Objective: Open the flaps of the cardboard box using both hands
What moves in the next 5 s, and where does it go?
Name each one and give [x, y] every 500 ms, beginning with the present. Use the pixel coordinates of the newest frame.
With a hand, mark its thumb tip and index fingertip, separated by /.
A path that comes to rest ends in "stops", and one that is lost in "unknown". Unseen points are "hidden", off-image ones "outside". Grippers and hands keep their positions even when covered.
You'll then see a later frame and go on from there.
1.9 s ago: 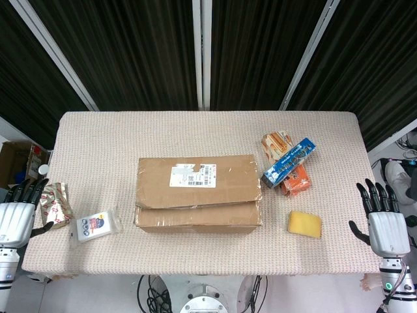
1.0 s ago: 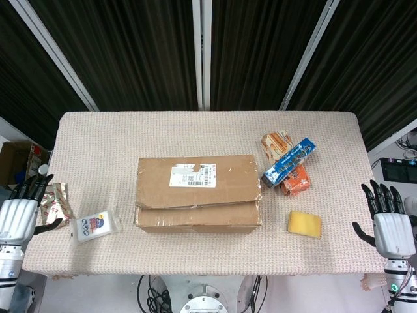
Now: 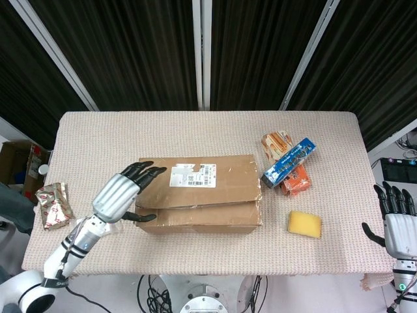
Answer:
brown cardboard box: [198, 194] [198, 194] [198, 194] [198, 192] [198, 184] [198, 187] [198, 193] stops
left robot hand: [156, 217]/[166, 169] [184, 215]/[201, 172] [190, 207]/[209, 166] [185, 187]/[206, 152] [183, 148]/[199, 116] [175, 129]/[187, 97] [119, 135]/[118, 94] [60, 185]/[40, 148] [33, 216]/[12, 184] [30, 220]/[14, 189] [29, 221]/[13, 190]
right robot hand: [363, 223]/[374, 185] [364, 222]/[375, 185] [365, 222]/[376, 184] [364, 221]/[375, 184] [364, 219]/[376, 182] [364, 219]/[376, 181] [347, 206]/[354, 168] [300, 197]/[289, 153] [246, 189]/[226, 150] [218, 187]/[198, 155] [214, 190]/[194, 163]

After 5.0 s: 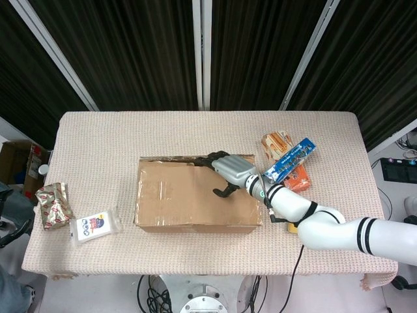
brown cardboard box: [198, 194] [198, 194] [197, 194] [195, 195] [196, 201] [197, 205] [198, 208] [198, 208] [198, 208] [209, 209] [210, 208]
left robot hand: [29, 221]/[13, 190] [31, 220]/[15, 190] [35, 218]/[19, 188] [38, 218]/[22, 187] [35, 217]/[19, 187] [37, 218]/[21, 187] [37, 218]/[21, 188] [36, 219]/[22, 188] [34, 218]/[19, 188] [36, 218]/[21, 187] [41, 215]/[27, 185]
right robot hand: [214, 190]/[194, 163] [213, 176]/[195, 163] [216, 172]/[204, 166] [217, 190]/[201, 183] [211, 232]/[191, 234] [216, 223]/[190, 218] [216, 210]/[193, 201] [205, 202]/[190, 194] [207, 202]/[195, 195] [218, 198]/[207, 183] [243, 191]/[230, 177]

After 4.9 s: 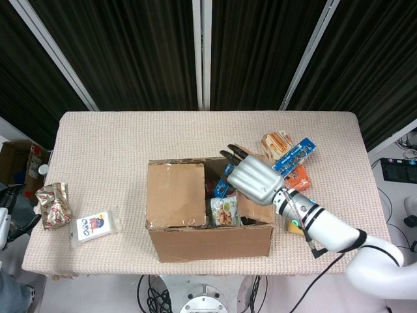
brown cardboard box: [210, 208] [213, 207] [217, 206] [228, 203] [225, 206] [225, 206] [225, 206] [225, 206] [225, 206] [223, 205] [219, 203]
left robot hand: [40, 216]/[25, 185] [47, 214]/[34, 183] [53, 213]/[40, 181] [51, 213]/[38, 181] [60, 205]/[49, 170] [149, 203]/[158, 155] [192, 226]/[206, 187] [214, 239]/[228, 206] [206, 234]/[215, 203] [200, 228]/[206, 197] [190, 219]/[194, 188]
right robot hand: [237, 191]/[225, 177] [266, 191]/[249, 177] [291, 192]/[270, 177] [315, 191]/[296, 175] [324, 165]/[298, 138] [360, 166]/[338, 132] [377, 167]/[358, 133] [385, 168]/[366, 133] [380, 168]/[361, 132] [378, 167]/[359, 131] [371, 168]/[351, 133]

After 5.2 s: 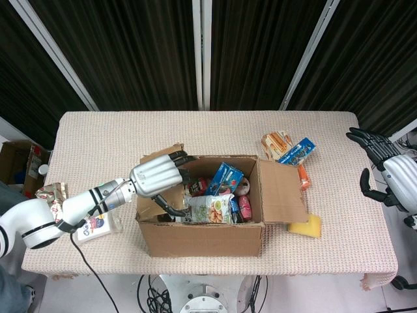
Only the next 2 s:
brown cardboard box: [217, 202] [216, 202] [213, 202] [201, 202] [211, 203]
left robot hand: [186, 215]/[187, 183] [164, 203]/[160, 174] [146, 200]/[139, 173] [124, 197]/[115, 174] [88, 189]/[80, 155]
right robot hand: [366, 169]/[347, 134] [356, 169]/[336, 135] [349, 169]/[327, 136] [345, 170]/[323, 137] [351, 177]/[332, 145]

